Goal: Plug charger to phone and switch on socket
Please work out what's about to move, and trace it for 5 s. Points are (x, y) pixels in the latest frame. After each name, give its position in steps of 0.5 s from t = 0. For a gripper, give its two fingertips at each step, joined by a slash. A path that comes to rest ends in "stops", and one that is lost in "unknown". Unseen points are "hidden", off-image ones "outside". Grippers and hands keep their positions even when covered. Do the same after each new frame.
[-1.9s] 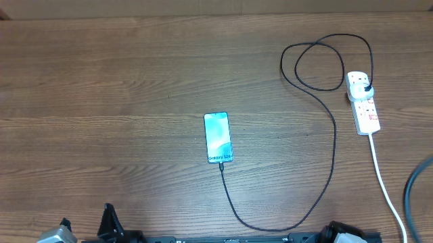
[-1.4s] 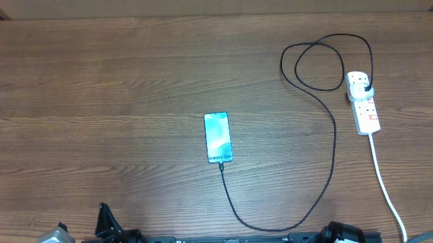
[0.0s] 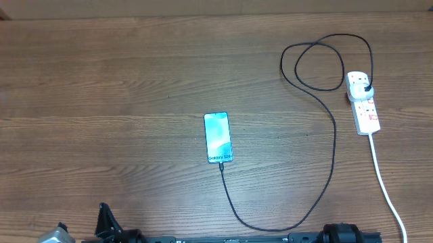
robot's left gripper: (64, 225)/(104, 205) (64, 225)/(104, 205) (64, 225)/(104, 205) (64, 225)/(104, 205) (64, 225)/(104, 205) (64, 225)/(104, 205) (64, 225)/(104, 205) (64, 225)/(104, 205) (64, 225)/(104, 205) (64, 225)/(104, 205) (63, 216)/(105, 198)
robot's right gripper: outside outside outside (372, 127)/(413, 141) (333, 110)/(366, 117) (327, 129)/(358, 130) (326, 130)/(355, 134) (326, 132)/(356, 138) stops

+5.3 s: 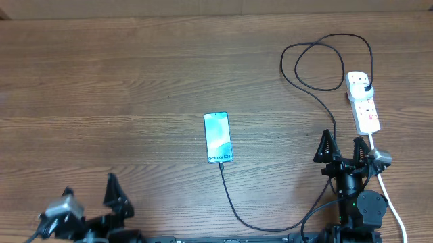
robot's left gripper: (71, 189)/(112, 174) (102, 146)/(138, 140) (114, 143)/(147, 139) (114, 144)/(149, 142) stops

